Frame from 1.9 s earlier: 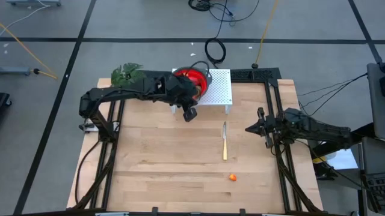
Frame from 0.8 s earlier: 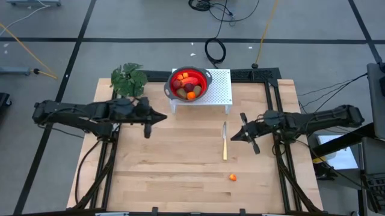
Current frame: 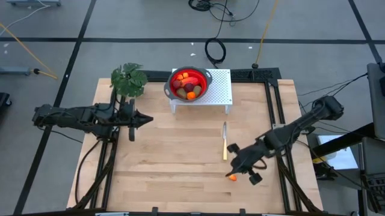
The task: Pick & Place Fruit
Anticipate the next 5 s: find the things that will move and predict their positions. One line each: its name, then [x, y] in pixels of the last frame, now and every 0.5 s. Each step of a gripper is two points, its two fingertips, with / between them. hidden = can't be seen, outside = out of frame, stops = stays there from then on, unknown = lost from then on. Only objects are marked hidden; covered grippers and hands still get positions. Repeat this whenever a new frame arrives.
robot's left gripper: [154, 118]/[154, 119] [151, 126]/[151, 126] [151, 129]/[151, 130] stops
robot's right gripper: [232, 173]/[232, 173] [230, 179]/[230, 179] [232, 182]/[229, 178] [235, 186]/[231, 177] [233, 188]/[231, 179] [233, 183]/[232, 174] [232, 183]/[231, 174] [232, 181]/[231, 173] [234, 180]/[233, 172] [233, 179]/[232, 174] [228, 175]/[227, 171]

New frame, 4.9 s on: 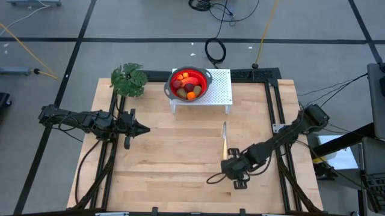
small orange-red fruit: hidden hidden [209, 138] [205, 123] [204, 111] [204, 101] [204, 90] [202, 84] [198, 84] stops
robot's right gripper: [230, 176]/[229, 172] [217, 164]/[216, 159] [209, 141]/[207, 137] [203, 121]/[202, 117] [202, 116]/[201, 111] [202, 99]/[204, 94] [205, 89]/[206, 86] [199, 86]/[200, 83] [197, 86]/[198, 82] stops

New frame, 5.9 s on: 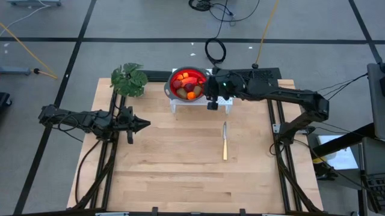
robot's right gripper: [200, 91]/[201, 84] [213, 110]/[213, 109] [229, 130]/[229, 130] [230, 138]/[230, 138] [231, 142]/[231, 142] [228, 149]/[228, 149] [226, 149]/[226, 149] [223, 150]/[226, 150] stops

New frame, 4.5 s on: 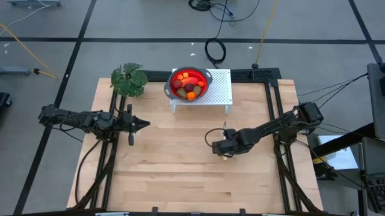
knife with cream handle: [225, 141] [225, 141] [225, 141] [226, 142] [225, 144] [228, 155] [231, 152] [233, 134] [233, 113] [230, 96] [224, 90]
robot's right gripper: [221, 150]/[228, 150] [221, 152]/[228, 152] [224, 151]/[227, 151] [225, 152]/[227, 152] [226, 153]/[228, 153] [228, 162]/[230, 161] [231, 165]/[234, 165] [233, 147]/[235, 147] [232, 124]/[234, 124] [229, 106]/[231, 106] [223, 100]/[225, 101]

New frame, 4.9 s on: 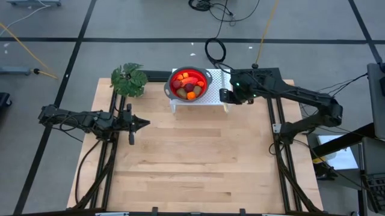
knife with cream handle: [224, 91] [220, 86] [219, 86] [221, 87] [221, 87] [220, 88] [220, 88] stops
robot's right gripper: [224, 101]/[226, 101] [219, 98]/[221, 99] [219, 97]/[221, 98] [220, 96]/[222, 96] [220, 96]/[222, 96] [219, 97]/[221, 98] [218, 97]/[221, 97] [218, 96]/[221, 97] [216, 95]/[219, 96] [217, 95]/[220, 95] [218, 90]/[221, 91]

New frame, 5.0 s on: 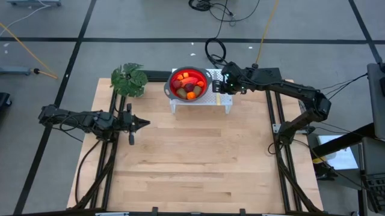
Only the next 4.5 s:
robot's left gripper: [150, 122]/[151, 123] [150, 122]/[151, 123] [150, 122]/[151, 123] [151, 122]/[151, 123] [150, 120]/[151, 121] [147, 115]/[147, 116] [147, 119]/[147, 120] [147, 127]/[147, 128] [148, 120]/[148, 121] [147, 131]/[147, 132]
robot's right gripper: [218, 90]/[221, 91] [226, 87]/[226, 87] [230, 96]/[230, 96] [239, 105]/[239, 105] [240, 113]/[240, 113] [244, 114]/[244, 114] [247, 115]/[247, 115] stops

